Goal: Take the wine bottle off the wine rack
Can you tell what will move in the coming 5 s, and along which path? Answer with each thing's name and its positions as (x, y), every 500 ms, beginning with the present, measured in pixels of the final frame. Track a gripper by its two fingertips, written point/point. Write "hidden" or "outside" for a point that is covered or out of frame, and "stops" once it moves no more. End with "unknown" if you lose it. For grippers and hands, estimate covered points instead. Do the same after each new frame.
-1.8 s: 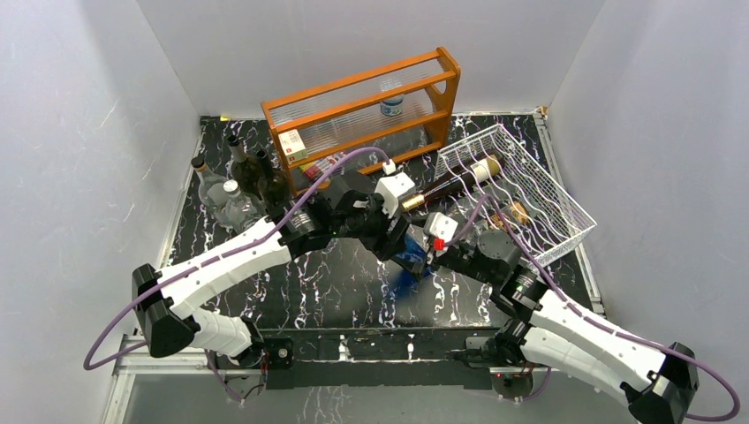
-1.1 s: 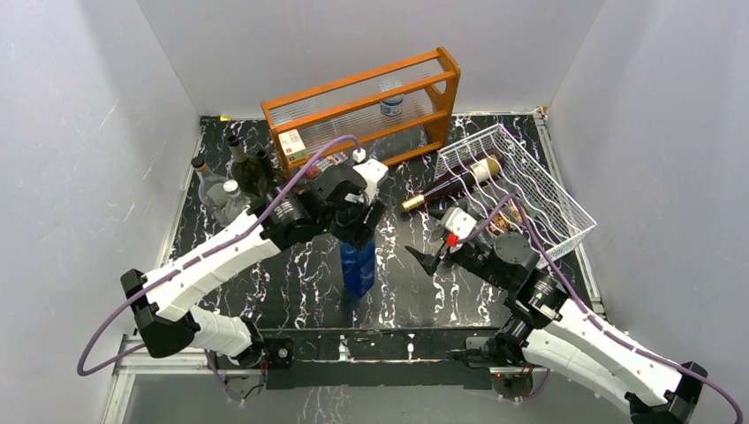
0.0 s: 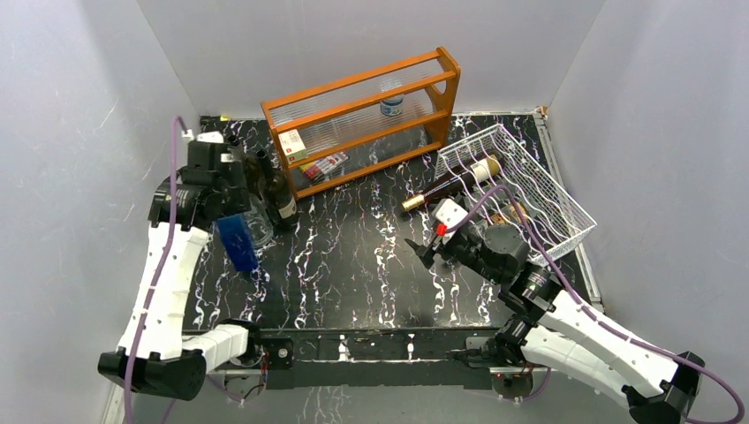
blue square bottle: (233, 233) (220, 223) (211, 214) stops
robot's left gripper: (211, 208)/(237, 203) (182, 212)/(205, 199) (180, 199)/(201, 185) (180, 197)/(207, 182) (169, 164)/(208, 144) (285, 130)/(312, 144) (345, 159)/(369, 178) (346, 178)/(371, 200) (342, 176)/(369, 200) stops
robot's right gripper: (405, 237)/(429, 206) (402, 244)/(423, 211) (402, 245)/(423, 211) (401, 246)/(421, 212) (402, 245)/(423, 211) (432, 255)/(447, 220) (465, 265)/(470, 231) (467, 267)/(461, 237) (461, 260)/(453, 233) (459, 258)/(452, 237) (452, 252)/(448, 241)

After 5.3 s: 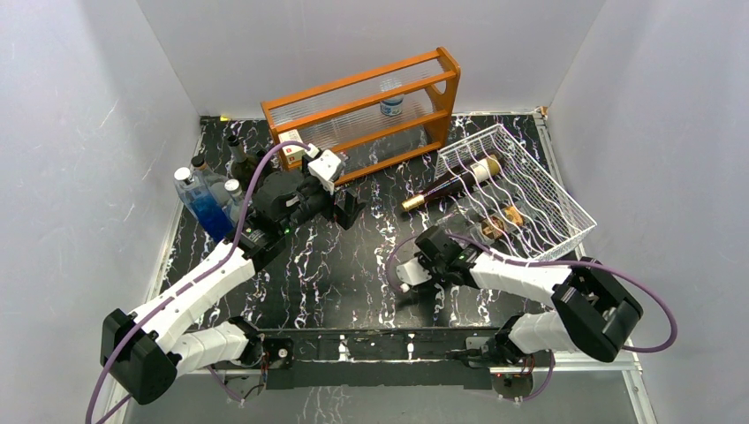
clear square bottle with gold label: (488, 228) (460, 247) (434, 265) (426, 275) (423, 277) (419, 279) (417, 278) (411, 275) (377, 264) (314, 246) (288, 232)
robot's left gripper: (340, 177)/(367, 201) (339, 178)/(367, 201) (326, 177)/(356, 199) (350, 222)/(368, 248) (401, 258)/(406, 293) (409, 255)/(415, 292) (421, 256)/(425, 291) (406, 258)/(412, 285) (348, 239)/(368, 257) (287, 220)/(315, 226) (264, 211)/(291, 209)
robot's right gripper: (447, 257)/(442, 246) (416, 277)/(411, 265) (384, 276)/(383, 262) (384, 266)/(387, 251) (388, 266)/(392, 251) (391, 269)/(395, 254) (392, 273)/(395, 257) (390, 278)/(401, 237) (397, 256)/(418, 216) (400, 249)/(423, 211) (402, 251)/(425, 213)

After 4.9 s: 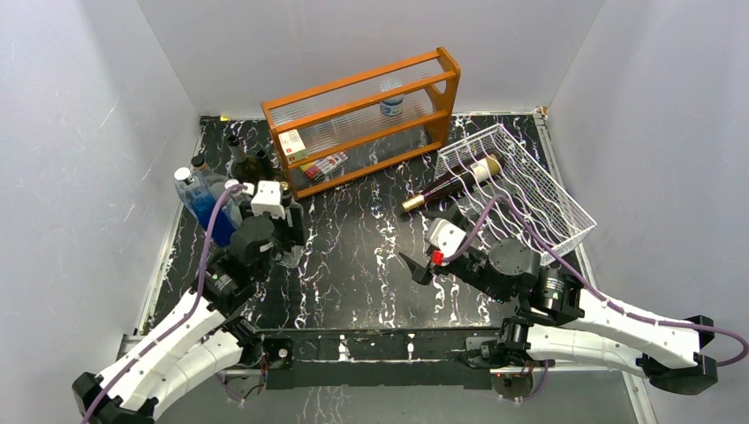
slim clear glass bottle: (470, 210) (470, 210) (470, 210) (470, 210) (470, 210) (470, 210) (470, 210) (470, 210) (470, 210) (466, 213) (451, 223)
robot's left gripper: (271, 212)/(299, 214) (261, 208)/(286, 204) (261, 205)/(286, 202) (255, 205)/(290, 203) (267, 175)/(302, 183) (324, 143)/(346, 162) (363, 161)/(383, 188) (342, 169)/(367, 198) (322, 162)/(353, 190) stops
robot's right gripper: (399, 251)/(422, 213) (404, 251)/(428, 213) (406, 252)/(429, 214) (407, 258)/(429, 220) (408, 269)/(425, 231) (410, 269)/(430, 235) (429, 258)/(447, 227) (456, 242)/(470, 214) (447, 233)/(454, 206) (446, 230)/(445, 208) (438, 228)/(435, 215)

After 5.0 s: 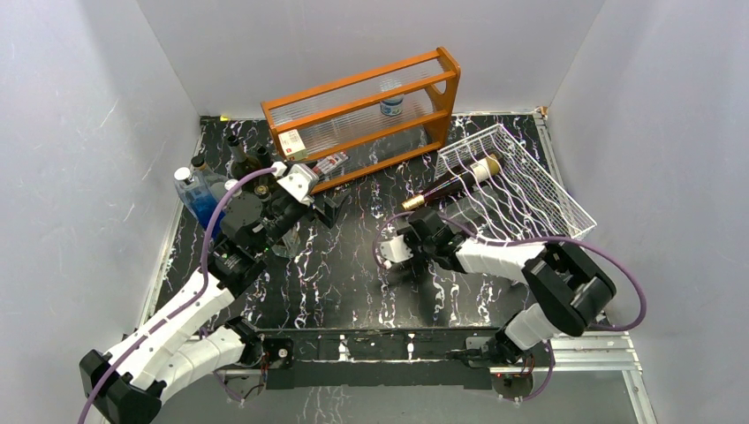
slim clear glass bottle: (452, 223) (442, 233) (437, 241) (425, 247) (419, 248) (414, 250) (413, 250) (398, 253) (355, 249) (320, 244) (292, 244)
robot's left gripper: (318, 161)/(350, 189) (321, 163)/(353, 189) (334, 173)/(362, 202) (352, 210)/(371, 238) (375, 234)/(397, 257) (399, 234)/(417, 257) (407, 234)/(419, 249) (387, 235)/(401, 250) (345, 233)/(362, 245) (295, 228)/(317, 233) (282, 235)/(304, 236)
robot's right gripper: (423, 237)/(420, 224) (398, 248)/(397, 235) (390, 246)/(394, 232) (386, 238)/(393, 225) (394, 230)/(402, 218) (399, 232)/(407, 219) (399, 232)/(407, 220) (396, 239)/(419, 207) (407, 233)/(434, 203) (404, 235)/(431, 205) (402, 235)/(428, 205)

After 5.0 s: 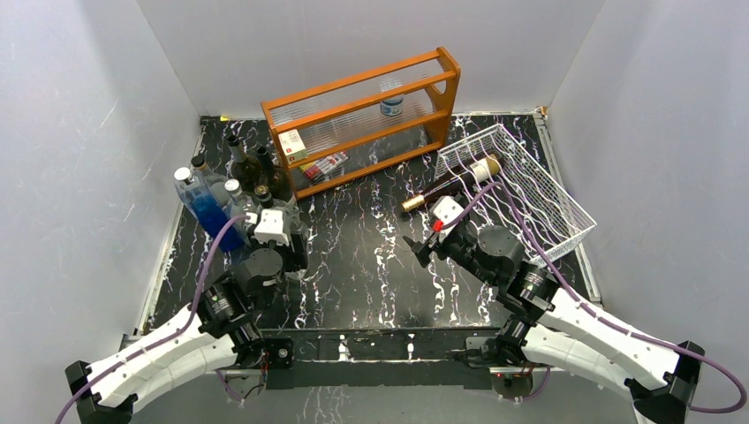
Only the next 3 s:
robot's left gripper: (281, 234)/(303, 235) (282, 235)/(303, 236) (270, 242)/(307, 241) (274, 235)/(311, 235) (255, 209)/(296, 215) (300, 117)/(346, 134) (245, 58)/(291, 61)
robot's right gripper: (403, 235)/(429, 205) (402, 234)/(428, 205) (402, 239)/(428, 210) (409, 228)/(440, 208) (411, 208)/(445, 195) (462, 119)/(500, 122) (506, 97)/(554, 97)

